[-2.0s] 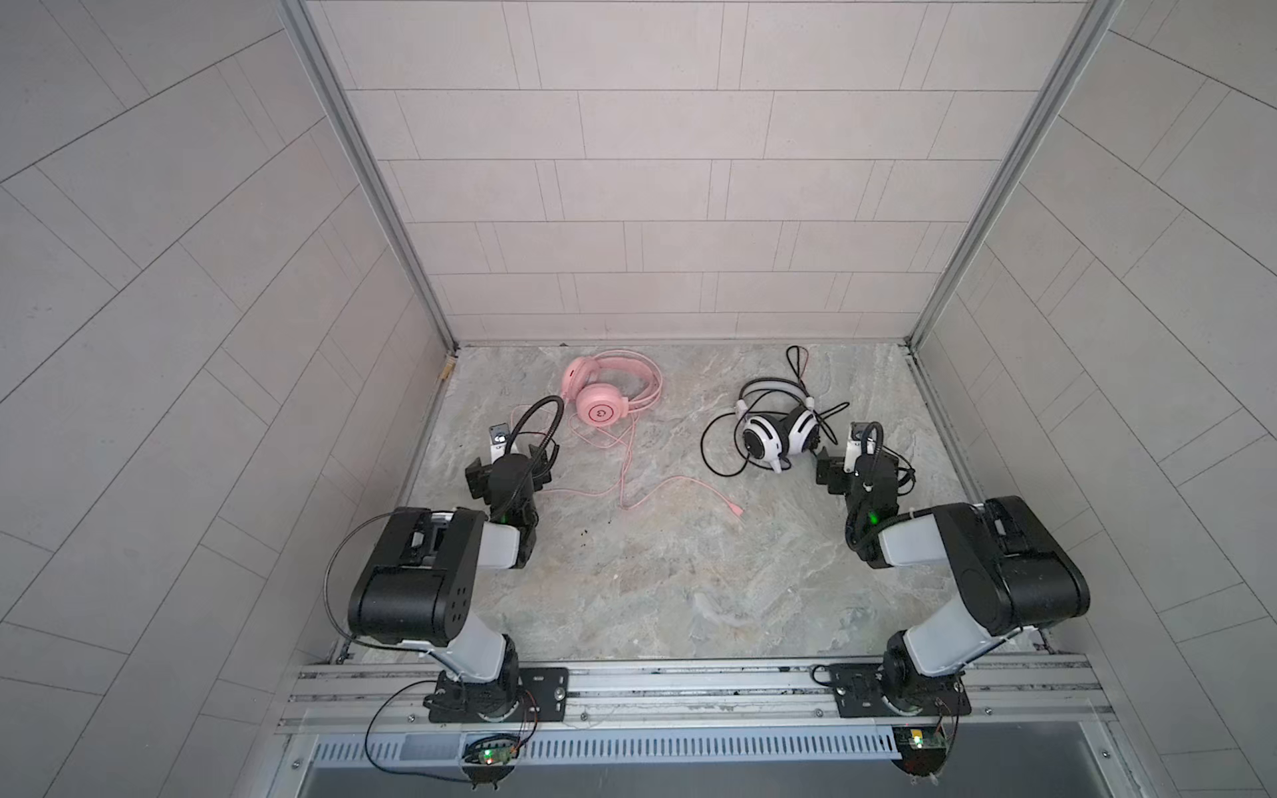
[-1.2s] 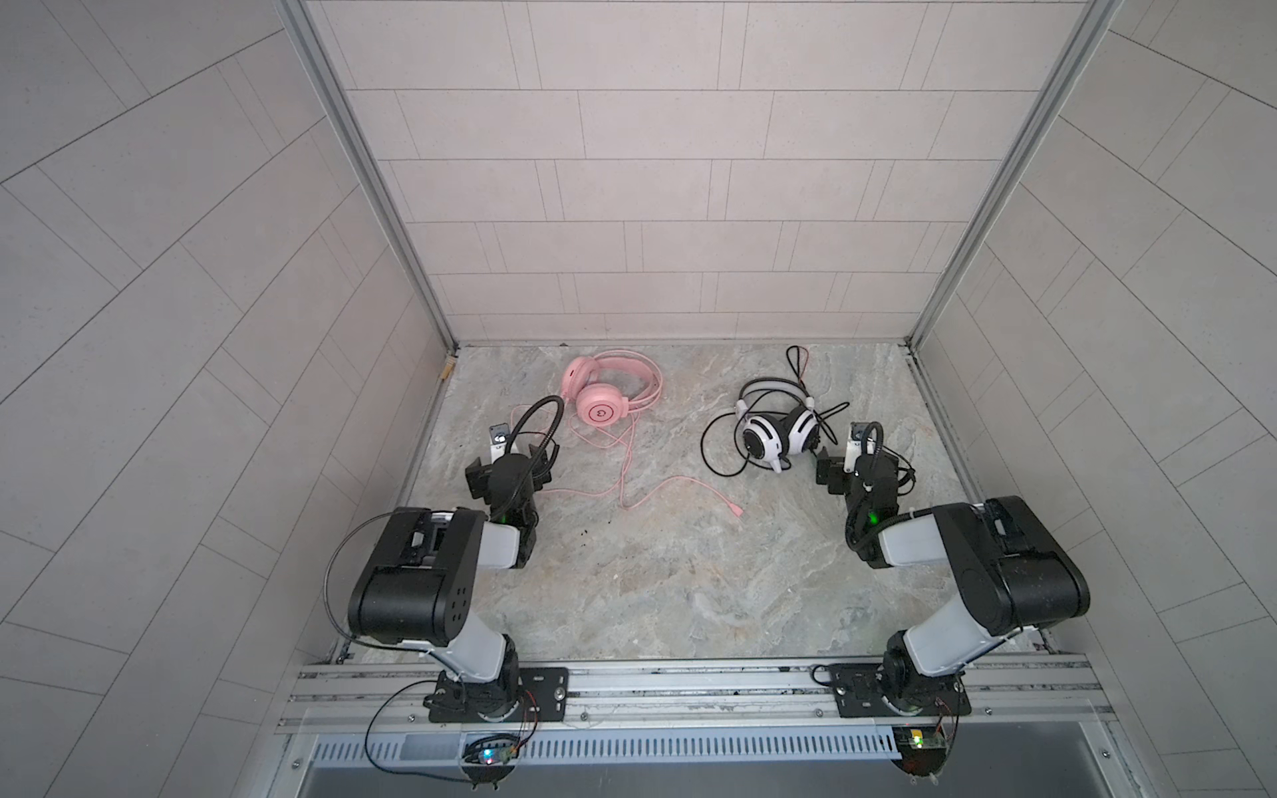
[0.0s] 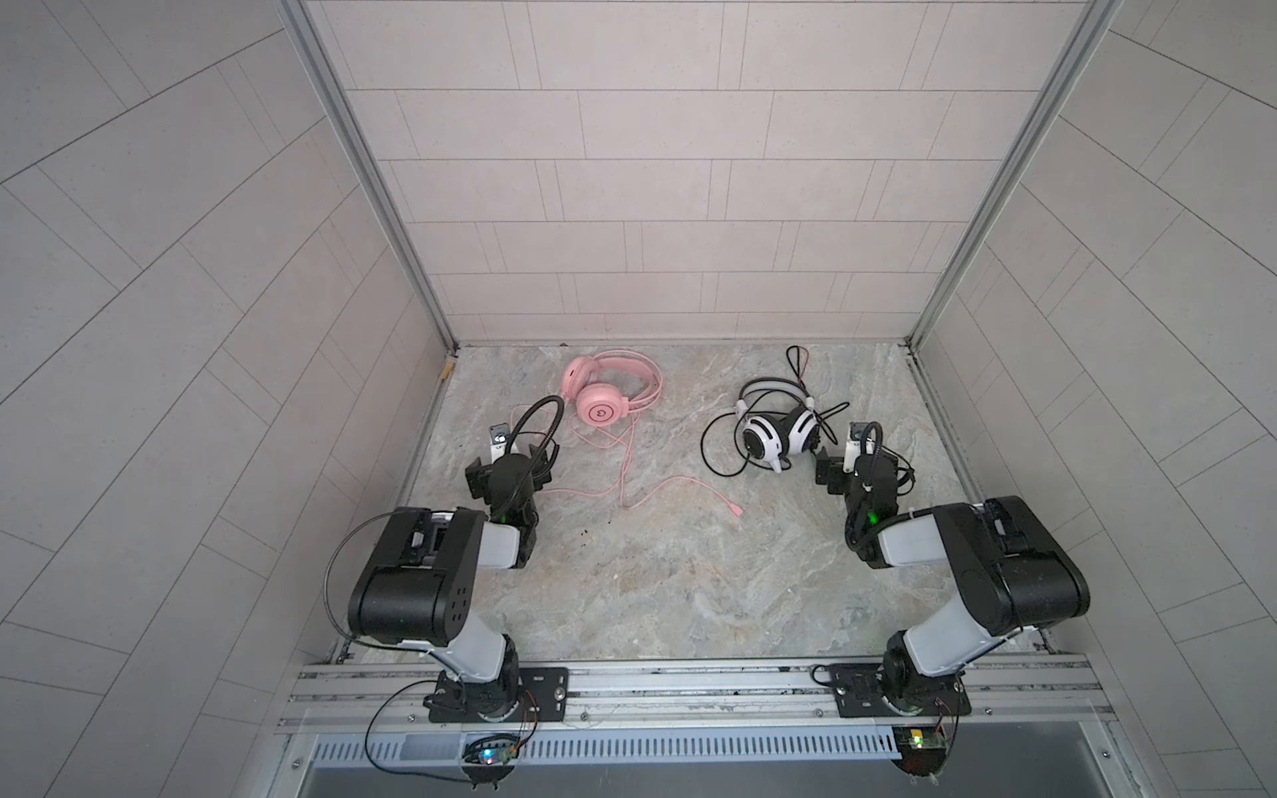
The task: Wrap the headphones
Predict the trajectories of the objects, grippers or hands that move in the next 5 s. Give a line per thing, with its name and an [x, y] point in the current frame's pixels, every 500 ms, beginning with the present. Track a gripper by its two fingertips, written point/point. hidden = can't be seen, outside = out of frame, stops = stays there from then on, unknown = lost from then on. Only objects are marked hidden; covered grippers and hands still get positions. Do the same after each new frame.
pink headphones with cable: [609, 389] [609, 389] [609, 389] [609, 389] [609, 389] [609, 389] [613, 395] [633, 416] [651, 444] [661, 476] [662, 493]
left gripper: [501, 457]/[531, 457] [501, 439]/[531, 439] [505, 443]/[535, 443] [501, 451]/[531, 451] [501, 451]/[531, 451] [501, 451]/[531, 451] [500, 451]/[530, 451] [500, 453]/[531, 453] [544, 456]/[566, 449] [600, 459]/[612, 443] [628, 455]/[640, 435]
right gripper: [842, 455]/[872, 455] [862, 399]/[892, 407] [704, 413]/[718, 391] [635, 405]/[651, 385] [641, 398]/[657, 382] [646, 396]/[657, 387] [654, 394]/[660, 388] [674, 396]/[680, 390] [688, 417]/[694, 411] [694, 447]/[700, 441] [695, 462]/[701, 456]

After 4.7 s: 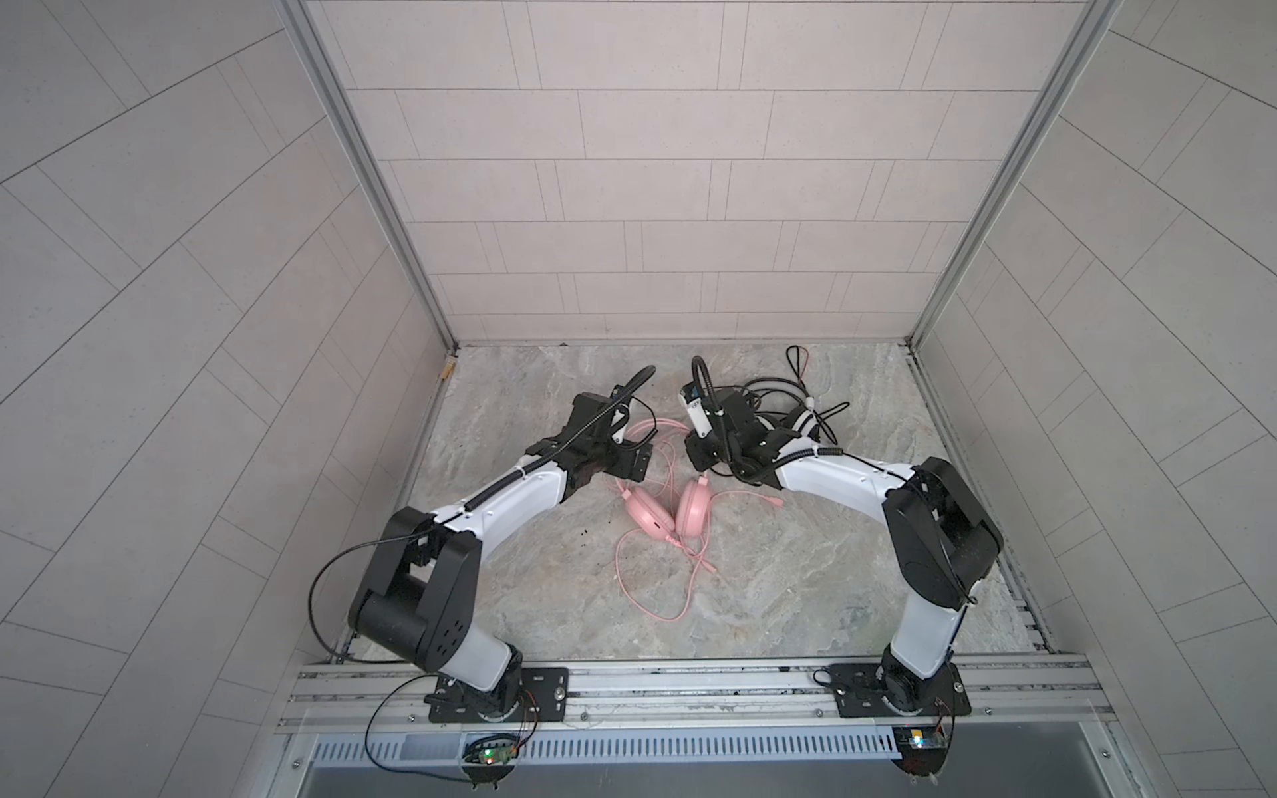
pink headphones with cable: [664, 489] [661, 495] [660, 497] [662, 494] [631, 453] [610, 398] [597, 360] [585, 325] [597, 305] [593, 287] [573, 258]
left gripper: [623, 461]/[631, 441] [631, 451]/[645, 431] [632, 445]/[646, 428] [632, 440]/[640, 430] [583, 415]/[587, 405] [548, 369]/[549, 358] [533, 347]/[532, 335] [521, 331]/[519, 319] [547, 325]/[543, 313] [548, 311]/[544, 299] [528, 292]/[524, 280]
right gripper: [696, 459]/[702, 453] [695, 464]/[701, 458] [693, 465]/[699, 459] [685, 463]/[698, 453] [703, 469]/[714, 451] [700, 471]/[704, 451] [684, 467]/[697, 469] [666, 463]/[692, 491] [654, 473]/[682, 502] [637, 483]/[662, 505] [636, 488]/[642, 495]

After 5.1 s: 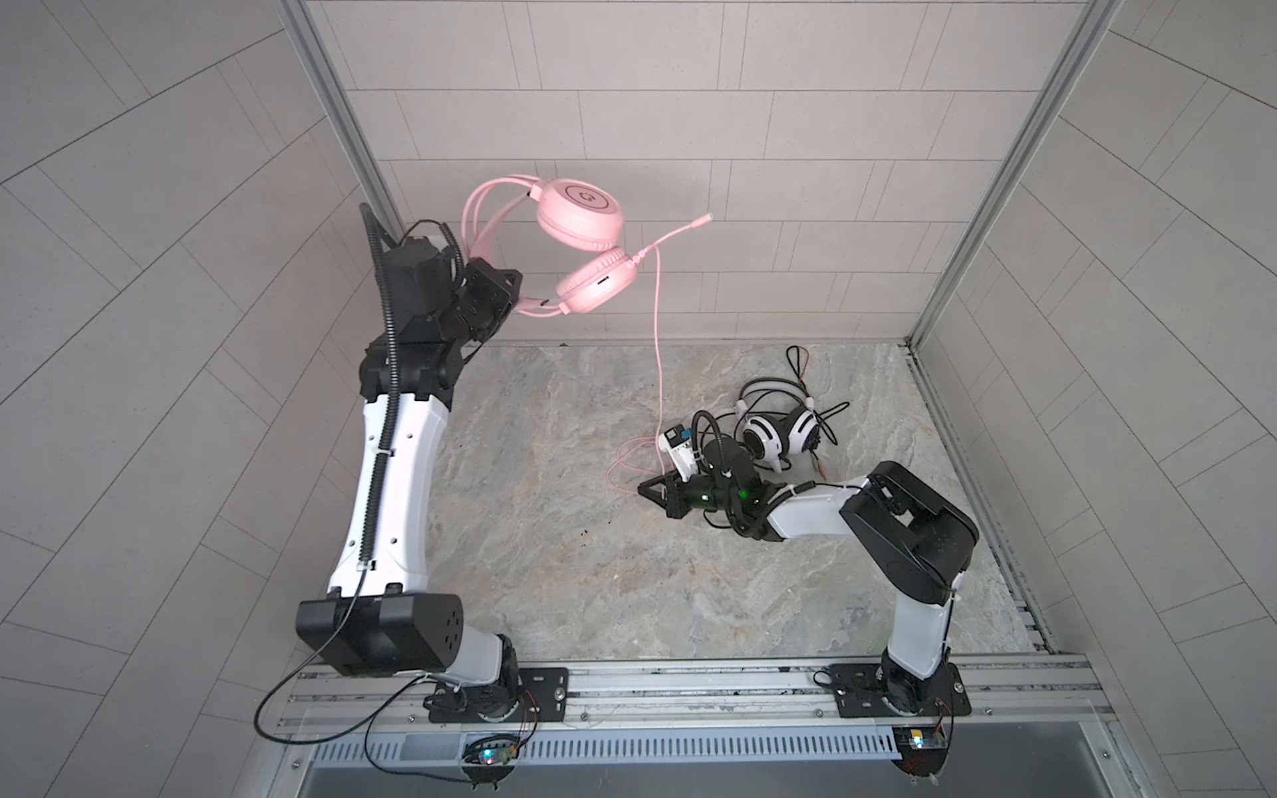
pink headphones with cable: [559, 243] [543, 301] [577, 363] [612, 425] [619, 461] [601, 455] [620, 457] [634, 462] [646, 465] [654, 455] [652, 419]
left gripper: [513, 283]/[509, 271] [485, 331]/[483, 319] [516, 372]/[515, 360] [547, 413]/[547, 401] [553, 439]/[555, 427] [533, 437]/[533, 425] [561, 445]/[561, 433] [586, 445]/[584, 435] [606, 445]/[604, 435] [621, 437]/[619, 427] [623, 403]/[621, 393]
right gripper: [636, 487]/[641, 493] [631, 491]/[635, 495] [643, 455]/[647, 456] [655, 420]/[659, 418] [682, 401]/[686, 399] [692, 443]/[696, 441] [686, 413]/[690, 411] [663, 404]/[667, 402] [673, 409]/[677, 407] [685, 407]/[689, 405] [690, 425]/[694, 427]

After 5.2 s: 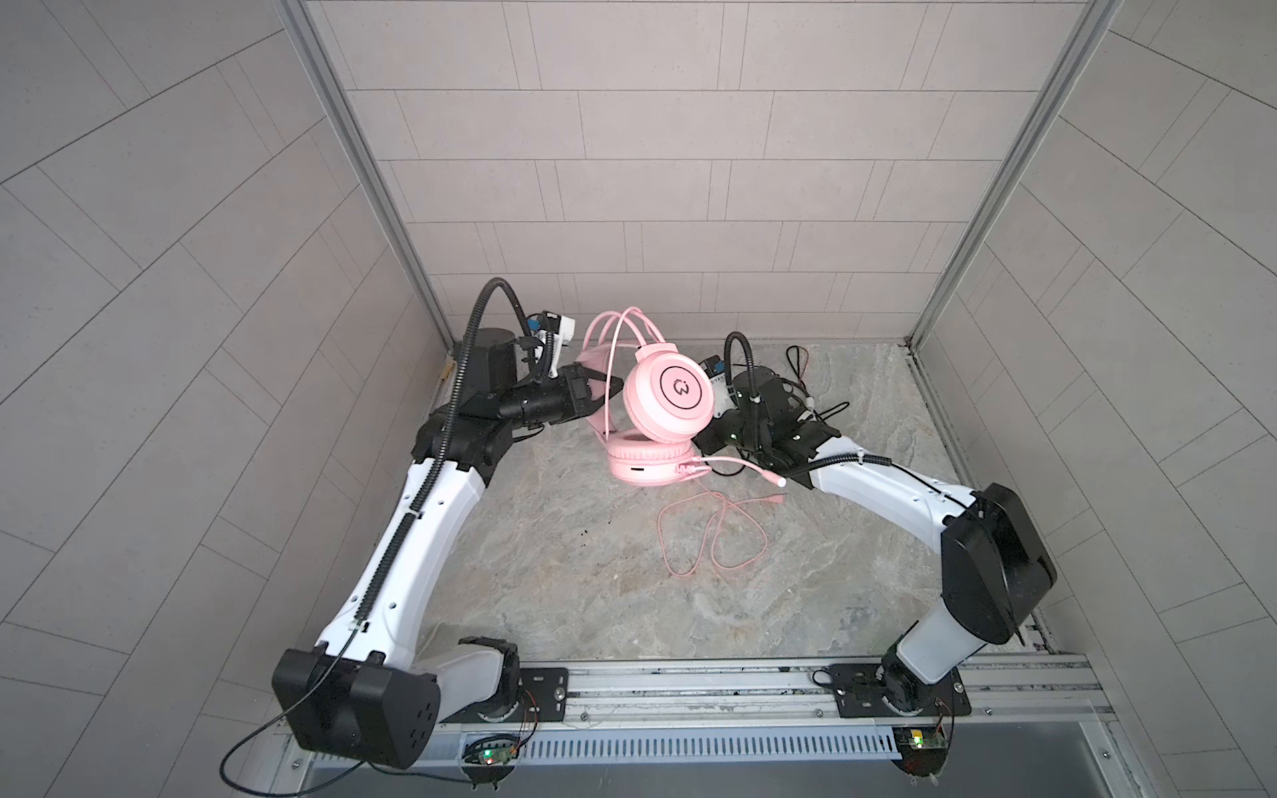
pink headphones with cable: [651, 405] [648, 383] [629, 347] [595, 313] [580, 320] [568, 335] [577, 372] [622, 423] [639, 463] [644, 476] [654, 502]
left gripper: [623, 389]/[620, 379] [620, 381]/[619, 371] [601, 353]/[599, 343] [564, 338]/[560, 327] [537, 347]/[533, 335] [513, 358]/[509, 346] [515, 388]/[514, 376] [562, 411]/[565, 400] [591, 423]/[596, 412] [601, 428]/[607, 418] [613, 438]/[619, 428]
right gripper: [690, 435]/[694, 439] [678, 421]/[682, 425] [651, 444]/[655, 450] [643, 486]/[647, 492] [643, 515]/[647, 520] [649, 532]/[653, 536] [624, 527]/[628, 531] [640, 478]/[644, 479] [707, 424]/[711, 422] [724, 411]/[727, 409] [716, 410]/[720, 408]

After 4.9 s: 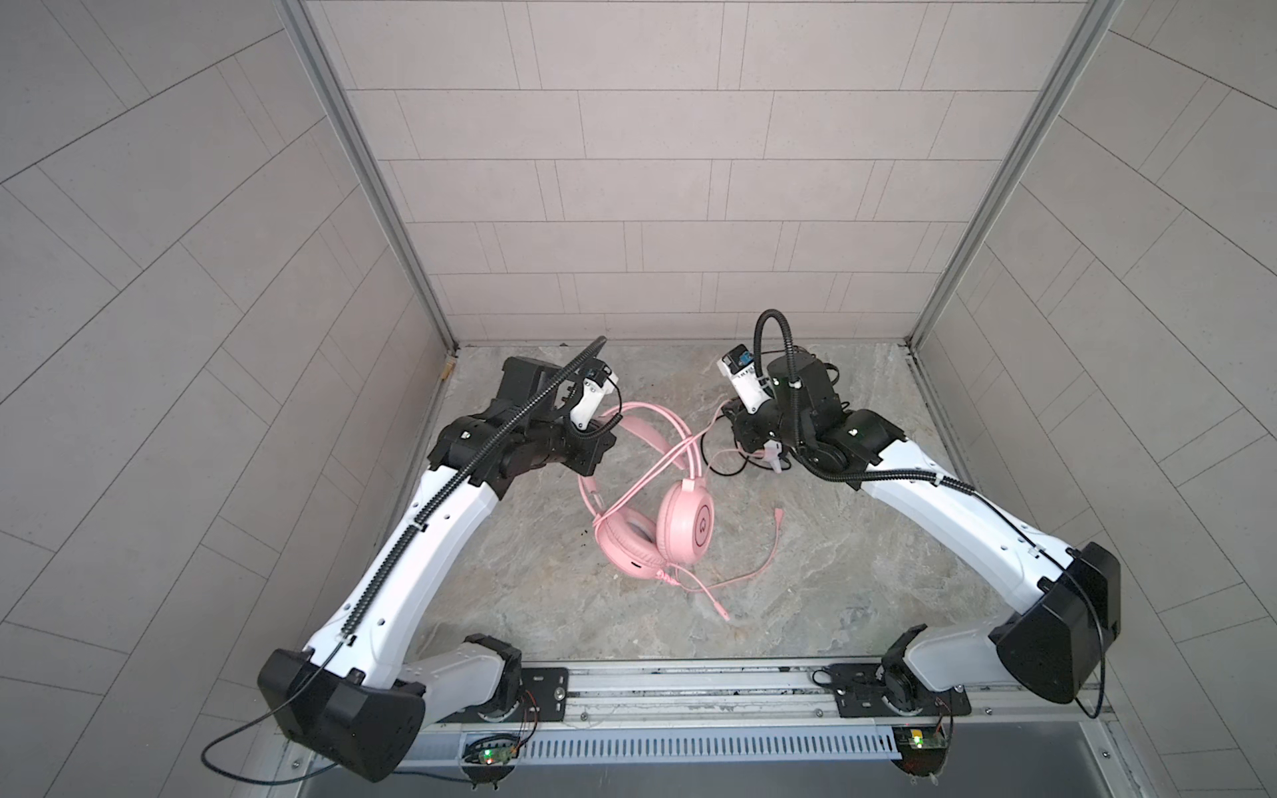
pink headphones with cable: [652, 505] [660, 493] [663, 445] [658, 399] [649, 376] [639, 353] [638, 351] [637, 346] [575, 279] [556, 287] [550, 301]
left gripper: [611, 441]/[617, 431] [623, 425]/[626, 415] [615, 394]/[617, 384] [605, 367]/[605, 357] [592, 357]/[590, 347] [579, 348]/[576, 338] [582, 349]/[578, 339] [583, 345]/[579, 335] [529, 313]/[525, 303] [503, 313]/[500, 302] [492, 316]/[490, 304]
right gripper: [720, 409]/[724, 407] [698, 413]/[702, 411] [713, 451]/[717, 454] [734, 471]/[742, 485] [698, 477]/[716, 501] [661, 482]/[690, 518] [632, 446]/[657, 483] [636, 448]/[641, 458] [664, 501]/[666, 507] [630, 539]/[633, 544] [607, 564]/[611, 568]

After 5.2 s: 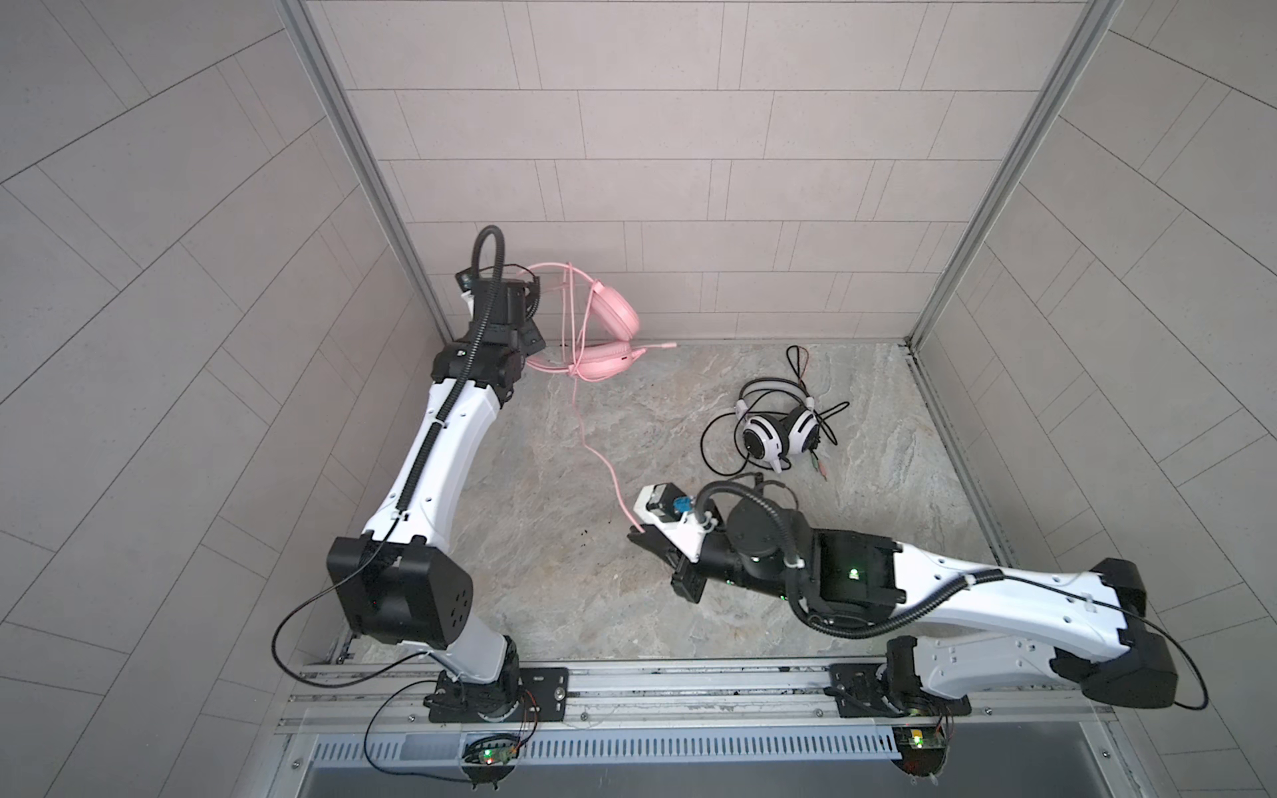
pink headphones with cable: [585, 329] [630, 417] [637, 466] [655, 473] [678, 450] [689, 426] [691, 410] [692, 397] [671, 370] [614, 348] [585, 343]
left gripper: [529, 325]/[529, 313] [600, 370]/[606, 361] [600, 416]/[606, 406] [616, 422]/[622, 412] [634, 406]/[637, 397] [645, 386]/[644, 377] [648, 370]/[646, 360] [644, 358]/[642, 348] [611, 351]/[608, 341] [549, 354]/[546, 343] [525, 353]/[523, 341]
right gripper: [629, 533]/[632, 537] [705, 437]/[709, 433] [765, 392]/[769, 390] [747, 413]/[751, 410] [701, 425]/[705, 421] [665, 421]/[668, 421] [639, 428]/[641, 434] [623, 456]/[624, 462] [616, 489]/[617, 495] [609, 522]/[611, 528] [607, 529]/[609, 535]

